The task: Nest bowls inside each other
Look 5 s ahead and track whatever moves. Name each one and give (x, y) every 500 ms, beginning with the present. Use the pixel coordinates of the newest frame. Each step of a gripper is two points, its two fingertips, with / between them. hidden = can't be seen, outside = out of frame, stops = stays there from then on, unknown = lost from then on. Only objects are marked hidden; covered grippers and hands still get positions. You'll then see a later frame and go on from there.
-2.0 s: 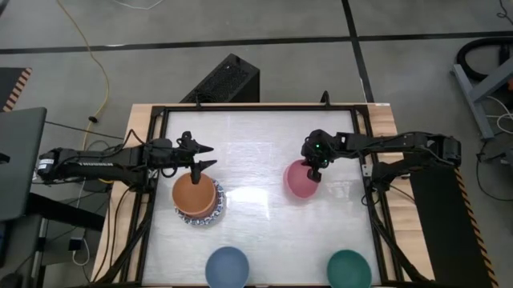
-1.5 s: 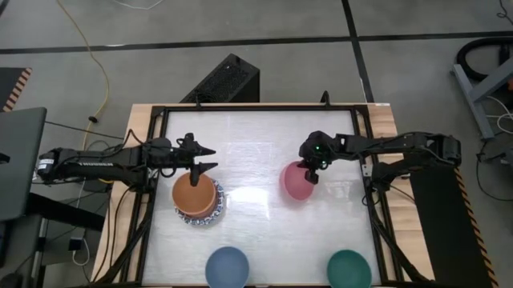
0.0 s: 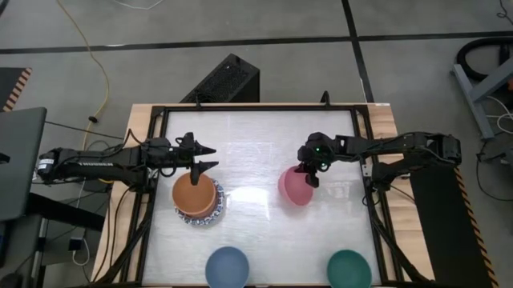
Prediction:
pink bowl: (296, 186) (292, 187) (291, 189) (290, 191) (289, 192) (288, 192) (288, 186) (288, 184) stops
robot's left gripper: (216, 151)/(218, 162) (216, 152)/(218, 163) (216, 152)/(218, 163) (217, 147)/(219, 158) (217, 147)/(219, 158) (218, 150)/(219, 161) (217, 151)/(219, 162) (218, 151)/(219, 163) (218, 152)/(219, 164) (212, 147)/(213, 159) (203, 142)/(205, 154)
robot's right gripper: (294, 171)/(294, 170) (289, 172)/(289, 172) (287, 172)/(287, 171) (285, 174)/(285, 174) (283, 174)/(283, 174) (282, 175)/(282, 175) (284, 170)/(284, 169) (283, 167)/(283, 166) stops

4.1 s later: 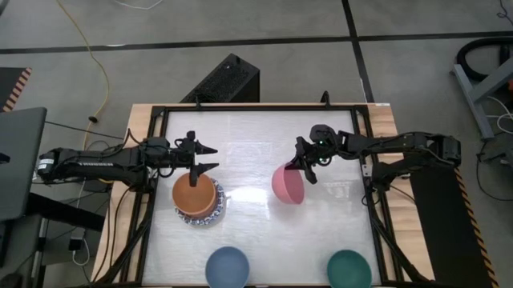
robot's left gripper: (218, 152)/(219, 164) (209, 145)/(210, 157) (203, 142)/(205, 154) (202, 141)/(204, 152) (204, 139)/(205, 150) (207, 146)/(206, 158) (206, 140)/(207, 151) (205, 139)/(207, 150) (205, 139)/(206, 150) (203, 133)/(206, 144) (198, 125)/(203, 134)

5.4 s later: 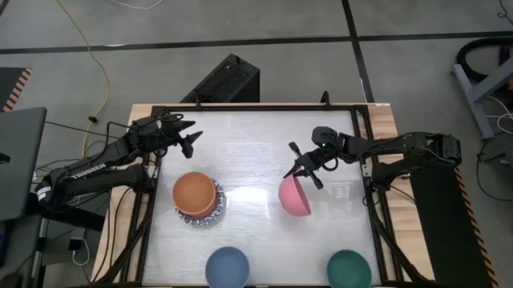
pink bowl: (294, 196) (296, 200) (278, 194) (260, 188) (234, 190) (205, 188) (194, 182) (200, 194) (199, 194) (198, 189) (198, 189)
robot's left gripper: (196, 122)/(202, 131) (196, 123)/(202, 132) (197, 124)/(203, 133) (203, 133)/(206, 144) (200, 127)/(204, 137) (189, 116)/(197, 124) (162, 103)/(174, 108) (160, 103)/(171, 109) (164, 104)/(175, 110) (172, 104)/(181, 113) (183, 133)/(187, 144)
robot's right gripper: (284, 179)/(283, 178) (284, 183)/(284, 183) (283, 181)/(283, 181) (255, 170)/(254, 169) (228, 173)/(228, 173) (195, 169)/(194, 169) (193, 163)/(193, 162) (199, 176)/(199, 175) (198, 182)/(197, 175) (197, 170)/(195, 158) (224, 159)/(220, 147)

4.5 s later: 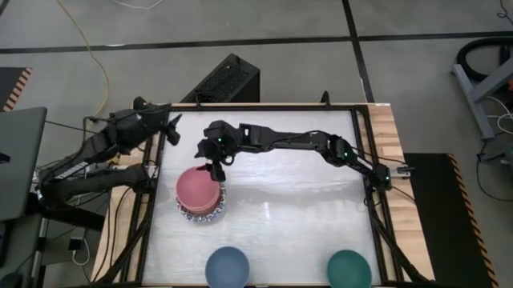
green bowl: (349, 270) (349, 270) (349, 270) (349, 270) (349, 270) (349, 270) (349, 270) (349, 270) (349, 270) (346, 267) (322, 236)
robot's left gripper: (172, 104)/(181, 113) (183, 133)/(187, 144) (193, 142)/(195, 154) (196, 145)/(196, 158) (207, 138)/(209, 151) (204, 130)/(206, 143) (204, 139)/(205, 152) (204, 139)/(205, 152) (204, 139)/(205, 152) (203, 136)/(205, 149) (192, 122)/(196, 135)
robot's right gripper: (197, 170)/(195, 158) (224, 159)/(220, 147) (281, 184)/(279, 175) (316, 210)/(317, 201) (327, 214)/(328, 205) (320, 215)/(320, 206) (328, 231)/(327, 218) (341, 250)/(341, 237) (347, 256)/(347, 242) (345, 246)/(345, 239) (316, 213)/(316, 212)

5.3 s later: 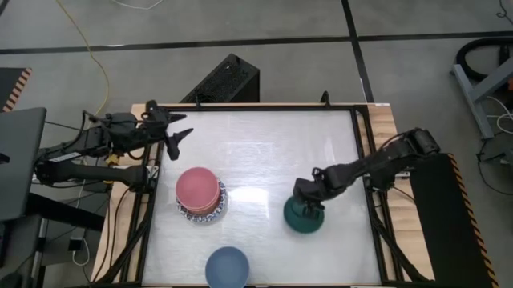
green bowl: (304, 214) (297, 207) (289, 185) (252, 170) (224, 173) (208, 180) (197, 186) stops
robot's left gripper: (187, 116)/(193, 128) (185, 116)/(192, 128) (186, 119)/(193, 131) (180, 114)/(188, 125) (166, 107)/(176, 117) (152, 104)/(163, 113) (152, 107)/(163, 116) (153, 107)/(163, 116) (172, 124)/(180, 134) (188, 140)/(190, 144) (190, 164)/(190, 164)
robot's right gripper: (308, 195)/(308, 195) (303, 189)/(303, 188) (292, 168)/(292, 168) (256, 140)/(256, 139) (218, 150)/(218, 150) (203, 165)/(203, 165) (190, 163)/(190, 163) (198, 164)/(196, 159) (217, 156)/(212, 145) (259, 142)/(256, 131) (258, 147)/(255, 139)

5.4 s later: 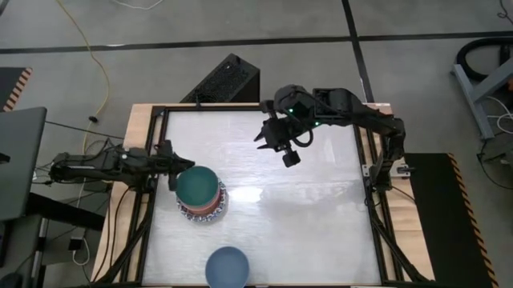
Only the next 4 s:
blue bowl: (227, 268) (227, 268) (227, 268) (227, 268) (227, 268) (227, 268) (232, 267) (240, 260) (233, 231)
robot's left gripper: (195, 164)/(195, 164) (190, 156)/(190, 156) (186, 153)/(186, 157) (187, 154)/(186, 166) (187, 155)/(186, 167) (187, 154)/(187, 166) (187, 151)/(187, 163) (182, 143)/(184, 154) (172, 132)/(177, 142)
robot's right gripper: (258, 148)/(255, 140) (260, 174)/(256, 167) (253, 230)/(249, 224) (236, 240)/(236, 230) (230, 249)/(231, 238) (233, 249)/(234, 239) (238, 248)/(239, 242) (246, 239)/(246, 239) (237, 209)/(237, 208)

